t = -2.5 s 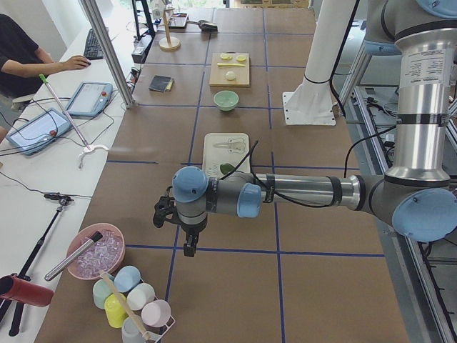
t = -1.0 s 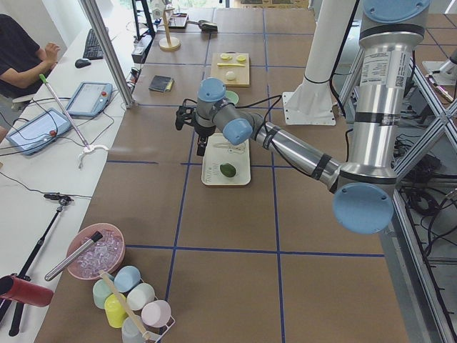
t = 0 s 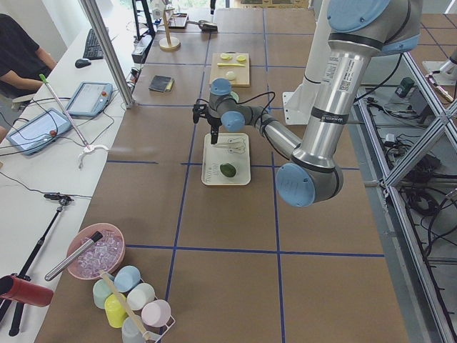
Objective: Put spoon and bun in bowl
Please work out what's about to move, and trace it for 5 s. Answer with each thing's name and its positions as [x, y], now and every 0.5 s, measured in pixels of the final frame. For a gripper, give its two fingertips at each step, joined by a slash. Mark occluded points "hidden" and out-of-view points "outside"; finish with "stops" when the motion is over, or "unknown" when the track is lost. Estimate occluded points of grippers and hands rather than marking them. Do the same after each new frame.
white spoon: [229, 145] [229, 145] [229, 145] [229, 145] [229, 145] [229, 144] [229, 143] [225, 128] [220, 111] [216, 97] [216, 92]
robot's left gripper: [213, 143]/[214, 129] [218, 147]/[218, 133] [219, 150]/[219, 137] [221, 150]/[221, 139] [221, 150]/[222, 140] [222, 146]/[223, 142] [223, 145]/[223, 142] [220, 134]/[220, 131] [214, 109]/[214, 107] [211, 97]/[210, 94] [212, 94]/[212, 91]
robot's right gripper: [214, 15]/[216, 11] [212, 27]/[214, 22] [214, 34]/[216, 29] [215, 36]/[216, 31] [215, 36]/[216, 32] [215, 36]/[216, 32] [215, 36]/[217, 32] [215, 42]/[217, 37] [220, 60]/[221, 54] [228, 75]/[228, 67] [231, 78]/[231, 70]

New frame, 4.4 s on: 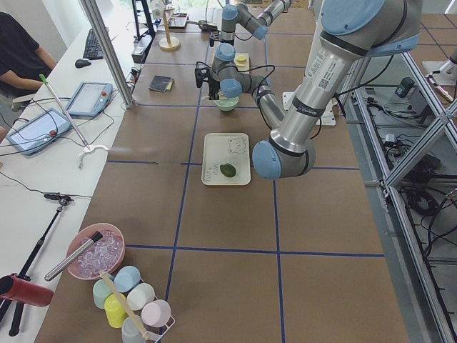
robot's left gripper: [211, 98]/[211, 96] [213, 93]/[212, 91] [212, 95]/[211, 92] [212, 97]/[212, 94] [216, 99]/[215, 96] [218, 101]/[216, 95] [213, 101]/[210, 87] [205, 109]/[206, 95] [189, 119]/[194, 107] [169, 130]/[178, 120] [153, 145]/[167, 135]
robot's right gripper: [227, 73]/[227, 65] [231, 78]/[231, 70] [232, 79]/[231, 71] [231, 77]/[231, 75] [230, 75]/[230, 73] [229, 71]/[229, 70] [228, 71]/[228, 70] [227, 75]/[227, 74] [228, 89]/[228, 88] [228, 94]/[228, 92] [228, 95]/[227, 88]

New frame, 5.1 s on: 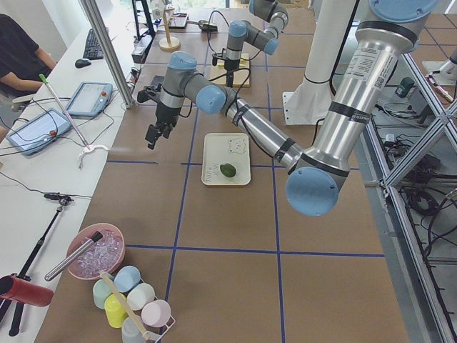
robot's left gripper: [151, 148]/[165, 139] [152, 183]/[169, 168] [164, 217]/[179, 197] [177, 239]/[190, 215] [182, 245]/[194, 221] [192, 255]/[203, 230] [193, 255]/[203, 230] [193, 255]/[203, 230] [193, 256]/[203, 230] [197, 259]/[207, 233] [197, 259]/[207, 233]
robot's right gripper: [228, 95]/[227, 87] [224, 91]/[224, 84] [218, 66]/[218, 57] [211, 33]/[209, 24] [217, 13]/[213, 6] [223, 7]/[221, 1] [223, 7]/[222, 2] [226, 5]/outside [230, 5]/outside stops

